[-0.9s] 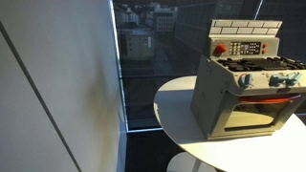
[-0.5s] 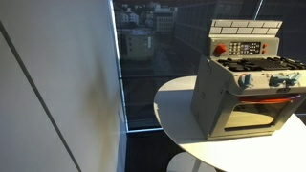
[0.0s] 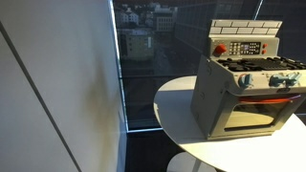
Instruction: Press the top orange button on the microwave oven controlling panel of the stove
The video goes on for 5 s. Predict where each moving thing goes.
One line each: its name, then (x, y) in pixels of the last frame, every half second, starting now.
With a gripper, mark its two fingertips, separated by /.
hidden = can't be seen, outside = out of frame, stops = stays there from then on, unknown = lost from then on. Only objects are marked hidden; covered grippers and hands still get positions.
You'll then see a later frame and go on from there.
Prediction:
black robot gripper: outside outside outside outside (290, 21)/(304, 23) (291, 25)/(304, 26) (292, 28)/(304, 30) (289, 36)/(304, 38) (278, 42)/(304, 43) (271, 43)/(297, 44) (271, 43)/(297, 44)

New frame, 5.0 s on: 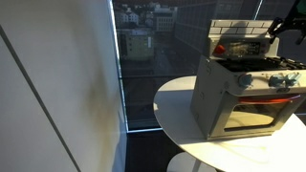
black robot gripper: (271, 43)/(297, 44) (270, 45)/(297, 46) (268, 46)/(294, 47) (267, 46)/(292, 47) (266, 46)/(291, 47) (267, 46)/(292, 48) (267, 47)/(293, 48) (273, 46)/(301, 47) (290, 42)/(304, 44) outside outside

